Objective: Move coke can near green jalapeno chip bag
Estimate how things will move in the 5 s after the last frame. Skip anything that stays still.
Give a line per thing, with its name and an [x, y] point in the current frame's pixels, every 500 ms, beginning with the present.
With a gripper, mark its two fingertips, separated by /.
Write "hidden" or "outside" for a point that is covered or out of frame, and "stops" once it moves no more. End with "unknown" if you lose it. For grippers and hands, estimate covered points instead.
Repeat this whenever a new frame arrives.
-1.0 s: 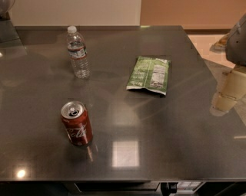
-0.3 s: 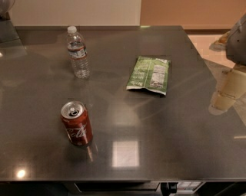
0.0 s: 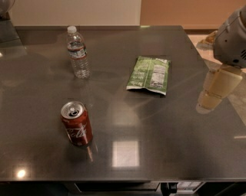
red coke can: [77, 123] [77, 123] [77, 123] [77, 123] [77, 123] [77, 123] [77, 123] [76, 119] [81, 115] [101, 104] [126, 93]
robot gripper with beige fingers: [202, 109]/[199, 46] [174, 109]/[169, 48] [149, 115]/[142, 55] [126, 124]/[116, 64] [103, 132]/[91, 73] [93, 138]/[80, 83] [86, 139]/[74, 93] [82, 127]/[76, 101] [86, 122]/[80, 96] [106, 110]/[101, 85] [130, 100]/[128, 75]

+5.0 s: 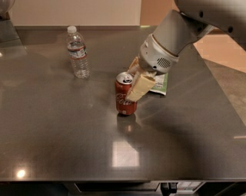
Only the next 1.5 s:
red coke can: [126, 93] [143, 87] [147, 85] [148, 84]
robot gripper with beige fingers: [130, 100]/[128, 75] [145, 92]/[145, 69] [150, 90]/[150, 68] [151, 90]/[151, 69]

